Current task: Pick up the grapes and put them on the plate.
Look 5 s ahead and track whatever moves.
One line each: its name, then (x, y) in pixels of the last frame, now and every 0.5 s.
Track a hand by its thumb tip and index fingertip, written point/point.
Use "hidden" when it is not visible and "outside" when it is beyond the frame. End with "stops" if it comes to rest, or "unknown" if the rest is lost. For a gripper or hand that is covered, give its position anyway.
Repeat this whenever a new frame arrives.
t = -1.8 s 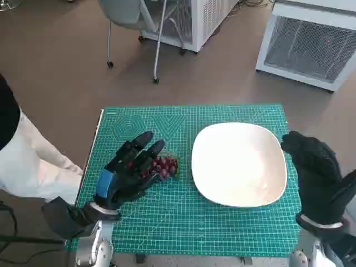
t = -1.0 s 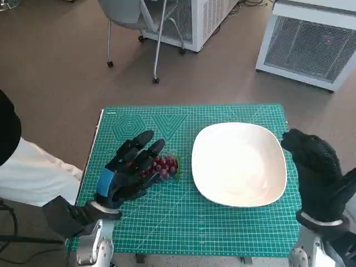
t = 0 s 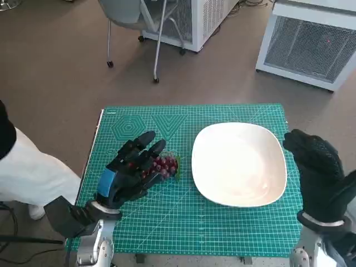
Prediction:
left robot hand: (161, 175)/(164, 141) (157, 175)/(153, 130) (151, 180)/(147, 126) (153, 190)/(153, 132) (157, 187)/(160, 137) (158, 182)/(162, 139) (157, 180)/(161, 141) (157, 178)/(161, 144) (156, 175)/(163, 148) (157, 174)/(165, 152) (156, 173)/(165, 152)

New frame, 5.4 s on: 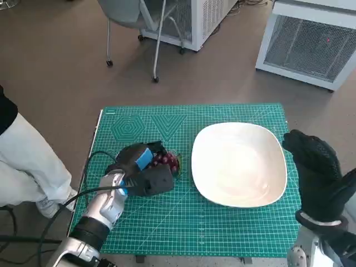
bunch of red grapes: (154, 164) (156, 157) (156, 150) (153, 145) (160, 141) (184, 140) (239, 152) (250, 174) stops
left robot hand: (156, 173)/(165, 152) (157, 166)/(166, 145) (156, 160)/(165, 140) (153, 156)/(162, 137) (163, 152)/(173, 132) (191, 146)/(204, 127) (235, 136)/(252, 125) (249, 135)/(270, 130) (252, 138)/(273, 132) (239, 139)/(260, 115) (204, 137)/(216, 92)
right robot hand: (355, 171)/(294, 131) (355, 171)/(295, 131) (355, 171)/(295, 130) (355, 170)/(294, 130) (355, 169)/(294, 130) (355, 169)/(294, 130) (354, 172)/(296, 132) (354, 176)/(299, 134) (355, 179)/(300, 136) stops

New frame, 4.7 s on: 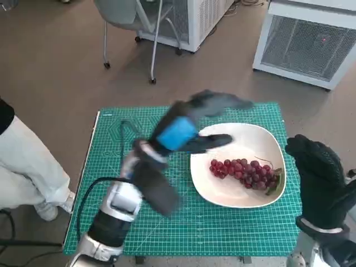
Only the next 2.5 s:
left robot hand: (231, 139)/(251, 104) (186, 136)/(192, 85) (145, 161)/(160, 99) (142, 168)/(155, 107) (154, 164)/(154, 111) (157, 166)/(154, 113)
right robot hand: (355, 180)/(298, 136) (355, 179)/(298, 134) (354, 172)/(292, 131) (353, 169)/(290, 131) stops

